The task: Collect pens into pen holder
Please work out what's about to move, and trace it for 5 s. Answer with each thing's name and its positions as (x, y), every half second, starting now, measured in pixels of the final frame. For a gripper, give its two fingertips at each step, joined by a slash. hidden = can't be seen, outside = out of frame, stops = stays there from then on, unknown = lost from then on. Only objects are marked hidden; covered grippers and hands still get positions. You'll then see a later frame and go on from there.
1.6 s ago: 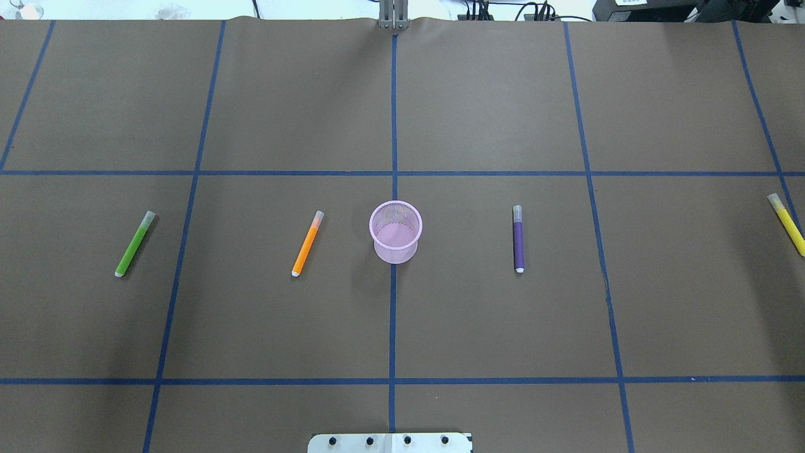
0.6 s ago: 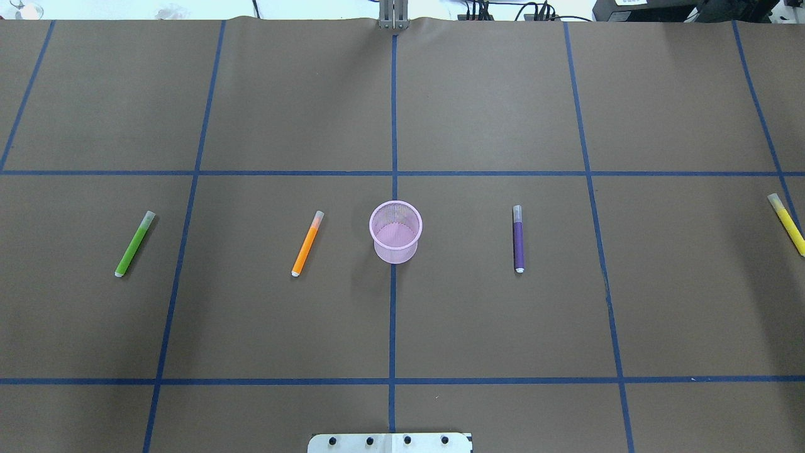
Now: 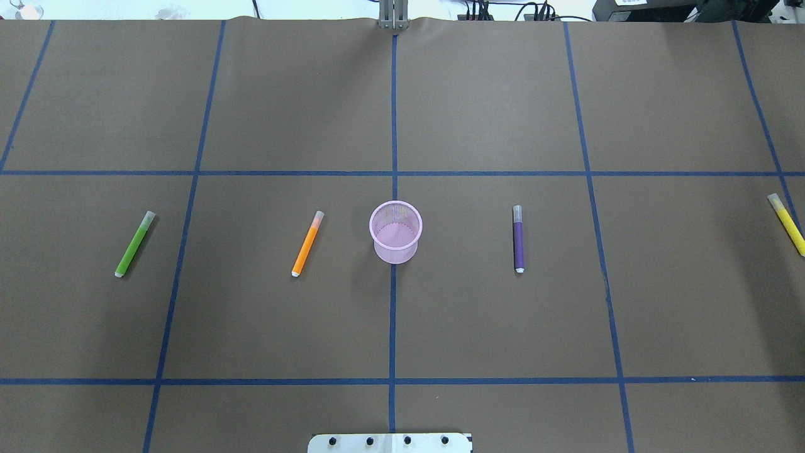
green pen: (135, 244) (135, 244) (135, 244) (135, 244) (135, 244) (135, 244) (135, 244) (135, 244) (138, 244) (156, 219) (189, 171)
robot's left gripper: outside outside/(46, 179) (84, 204)/(131, 211) (113, 209)/(158, 218) (120, 217)/(161, 225) (127, 223)/(162, 231) (130, 227)/(161, 235) (133, 229)/(159, 235) (141, 233)/(149, 235) (152, 216)/(159, 218) (184, 157)/(192, 160)

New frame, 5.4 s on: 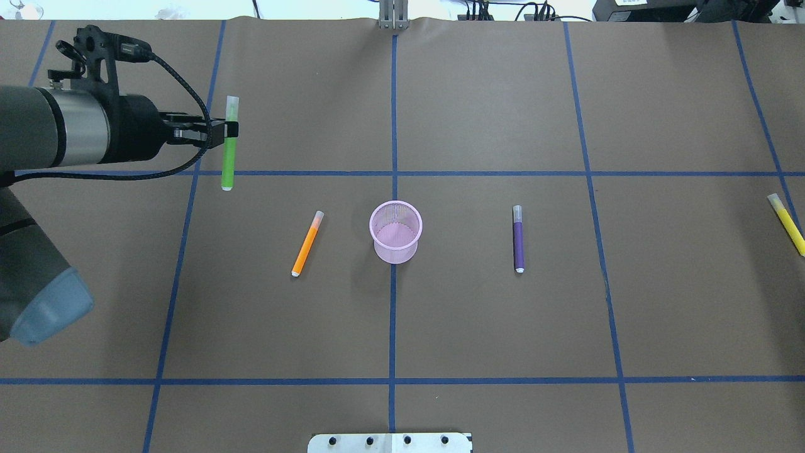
green pen: (230, 143) (309, 159) (328, 160) (333, 161) (333, 161) (333, 162) (332, 162) (333, 162) (334, 163) (344, 169) (353, 174)
yellow pen: (789, 225) (789, 225) (789, 225) (789, 225) (789, 225) (789, 225) (789, 225) (789, 225) (789, 223) (792, 196) (794, 168)
robot's left gripper: (230, 129)/(238, 131) (313, 143)/(321, 144) (330, 142)/(338, 144) (331, 144)/(339, 145) stops
robot's right gripper: outside outside outside (777, 208)/outside (771, 216)/(804, 206) (769, 218)/(795, 210) (768, 219)/(792, 212) (772, 220)/(785, 216) (773, 221)/(786, 217) (779, 221)/(785, 219) (781, 176)/(788, 174)

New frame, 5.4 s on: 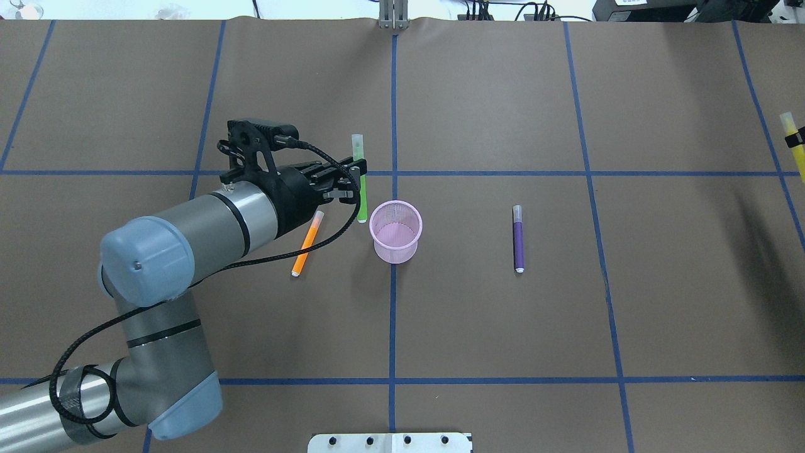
green pen: (360, 179) (374, 177) (389, 176) (395, 206) (398, 223) stops
yellow pen: (796, 148) (789, 128) (782, 108) (780, 99) (771, 73) (738, 40) (667, 51) (579, 94) (508, 140) (490, 145) (485, 143)
robot's left gripper: (359, 161)/(367, 163) (385, 151)/(393, 152) (388, 168)/(395, 169) (392, 189)/(401, 191) (383, 182)/(422, 191) (362, 177)/(407, 187) (314, 188)/(360, 195) (286, 199)/(330, 209) (287, 206)/(330, 216) (297, 218)/(335, 228) (298, 224)/(330, 233)
robot's right gripper: (785, 143)/(793, 140) (777, 113)/(784, 112) (773, 101)/(780, 99) (771, 94)/(779, 92) (764, 68)/(772, 66) (733, 26)/(740, 24) (667, 36)/(674, 35) (570, 87)/(577, 85) (501, 134)/(508, 132) (483, 138)/(491, 136) (479, 136)/(486, 134)

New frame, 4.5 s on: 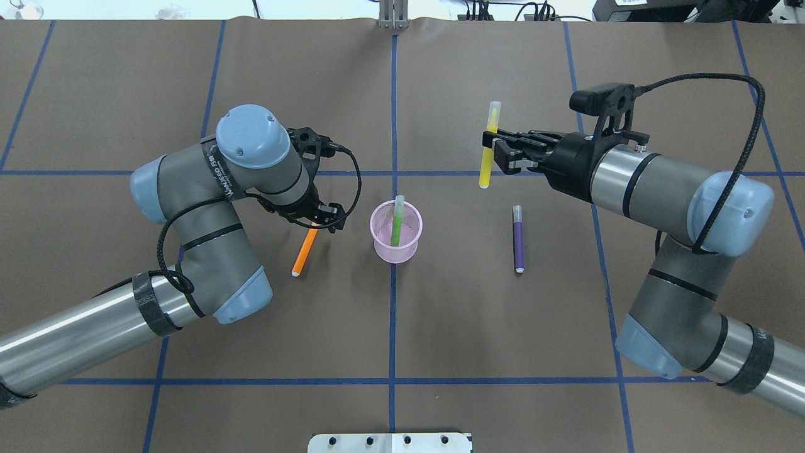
orange pen: (307, 244) (307, 244) (306, 240) (303, 226) (289, 175) (275, 159) (272, 155) (270, 151) (270, 138) (292, 137) (314, 135)
yellow pen: (489, 145) (485, 142) (482, 140) (473, 140) (437, 147) (412, 173) (401, 184) (393, 198) (398, 221) stops
robot's left gripper: (297, 218)/(335, 229) (298, 224)/(330, 233) (305, 230)/(323, 235) (309, 217)/(317, 219) (291, 162)/(299, 164) (278, 145)/(286, 147) (276, 144)/(284, 146) (274, 141)/(282, 143) (273, 125)/(281, 127) (283, 83)/(292, 86) (311, 111)/(318, 113)
robot's right gripper: (483, 138)/(491, 136) (479, 136)/(486, 133) (475, 134)/(483, 131) (469, 130)/(477, 128) (429, 140)/(437, 137) (405, 168)/(413, 164) (390, 180)/(398, 177) (383, 188)/(394, 184) (375, 197)/(418, 182) (428, 196)/(478, 185) (490, 196)/(540, 193)

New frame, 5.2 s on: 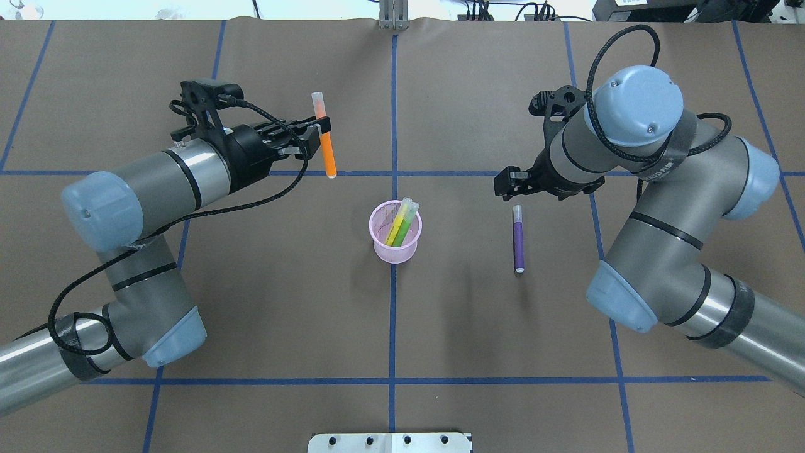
orange pen: (324, 135) (357, 158) (379, 179) (385, 200) (385, 221) stops
robot's left gripper: (325, 121)/(332, 123) (364, 150)/(371, 152) (382, 165)/(389, 167) (385, 175)/(394, 178) (375, 167)/(414, 177) (370, 147)/(411, 157) (345, 119)/(387, 128) (295, 97)/(339, 102) (287, 96)/(331, 100) stops
robot's right gripper: (504, 197)/(554, 196) (511, 199)/(559, 202) (511, 202)/(558, 206) (507, 207)/(554, 210) (502, 212)/(548, 215) (497, 229)/(540, 230) (496, 238)/(538, 239) (501, 240)/(539, 241) (502, 240)/(536, 240) (502, 234)/(534, 235) (501, 232)/(532, 232)

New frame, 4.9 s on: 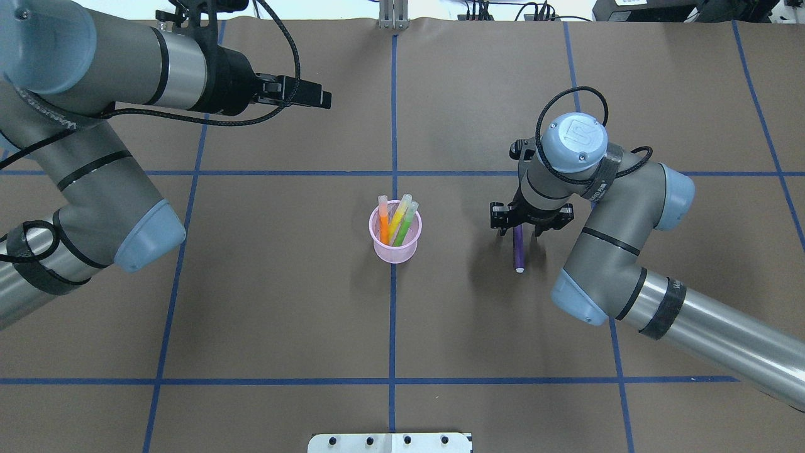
purple pen: (518, 239) (518, 239) (519, 239) (520, 239) (520, 235) (500, 186) (464, 142) (427, 141) (409, 158) (402, 184) (398, 200)
robot's left gripper: (286, 97)/(330, 101) (286, 97)/(329, 101) (286, 97)/(329, 101) (286, 98)/(330, 101) (286, 97)/(330, 101) (283, 94)/(326, 98) (264, 82)/(308, 87) (226, 79)/(269, 86) (200, 83)/(243, 91) (196, 87)/(238, 95) (193, 89)/(235, 98)
robot's right gripper: (501, 232)/(533, 232) (504, 232)/(531, 232) (505, 232)/(530, 233) (510, 232)/(525, 233) (513, 229)/(521, 229) (497, 187)/(505, 187) (460, 116)/(468, 116) (419, 116)/(427, 115) (391, 164)/(400, 161) (392, 189)/(400, 186) (387, 194)/(397, 191)

